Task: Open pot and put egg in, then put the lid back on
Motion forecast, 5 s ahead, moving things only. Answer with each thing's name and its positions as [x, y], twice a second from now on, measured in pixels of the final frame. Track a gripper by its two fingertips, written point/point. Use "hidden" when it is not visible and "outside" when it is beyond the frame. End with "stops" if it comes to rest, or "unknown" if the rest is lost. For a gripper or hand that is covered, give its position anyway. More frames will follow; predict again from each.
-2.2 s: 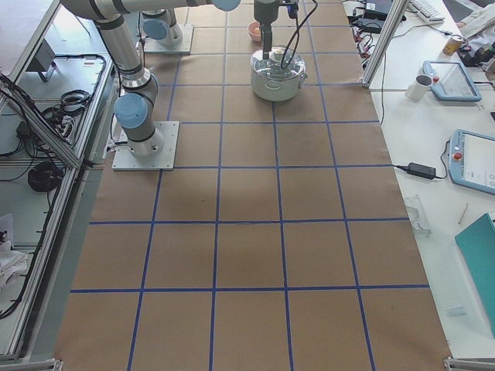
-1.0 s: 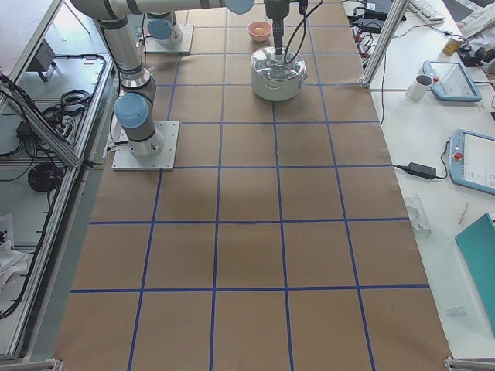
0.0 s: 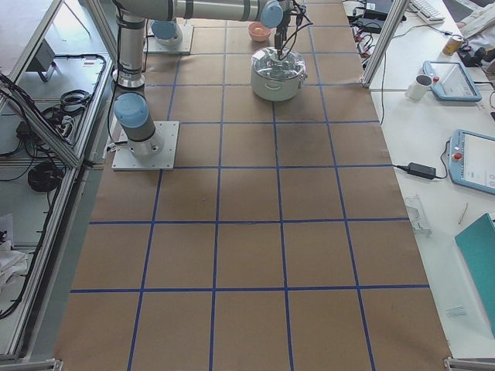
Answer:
glass pot lid: [278, 63] [278, 63] [278, 63] [281, 65] [283, 69] [286, 76] [287, 93] [288, 108] [288, 113] [288, 118] [288, 118]
robot's left gripper: [263, 19]/[264, 28] [262, 22]/[263, 31] [260, 26]/[261, 35] [259, 25]/[260, 35] [259, 25]/[259, 34] [258, 28]/[258, 36] [258, 30]/[258, 39] [257, 32]/[257, 41] [257, 36]/[257, 40] [258, 35]/[258, 39] [260, 22]/[261, 26]
robot's right gripper: [284, 42]/[280, 55] [284, 47]/[280, 59] [282, 52]/[279, 59] [282, 45]/[280, 52] [286, 50]/[285, 57] [289, 66]/[290, 74] [291, 84]/[293, 93] [292, 93]/[295, 103] [292, 102]/[295, 112] stops

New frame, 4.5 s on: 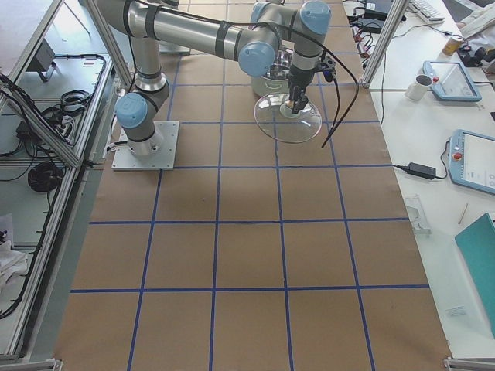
glass pot lid: [288, 118] [288, 118] [288, 118] [288, 118] [287, 118] [287, 113] [288, 105] [288, 88] [286, 66] [284, 56] [282, 58]
robot's left gripper: [258, 35]/[258, 39] [260, 22]/[261, 26] [268, 23]/[269, 27] [276, 51]/[277, 56] [279, 68]/[279, 73] [277, 72]/[277, 77] [274, 52]/[274, 62] [260, 11]/[261, 20] outside outside outside
robot's right gripper: [292, 104]/[295, 114] [292, 104]/[295, 114] [292, 104]/[295, 114] [292, 104]/[294, 114] [291, 104]/[294, 114] [292, 101]/[295, 111] [293, 95]/[295, 105] [292, 75]/[293, 84] [291, 52]/[290, 60] [287, 43]/[286, 50] [283, 48]/[282, 55]

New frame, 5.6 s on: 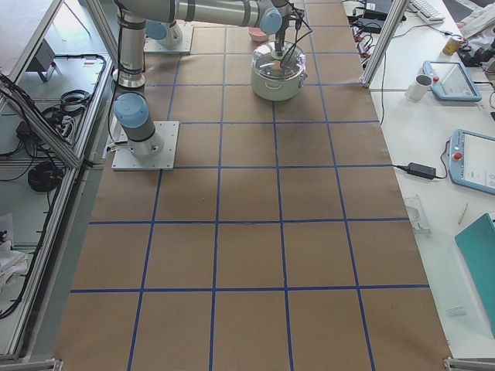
robot's right gripper: [282, 49]/[280, 56] [282, 50]/[280, 57] [282, 50]/[280, 58] [282, 51]/[280, 58] [282, 51]/[280, 58] [281, 51]/[279, 58] [283, 48]/[280, 60] [291, 41]/[291, 56] [278, 37]/[281, 53] [267, 38]/[273, 53] [267, 40]/[274, 55]

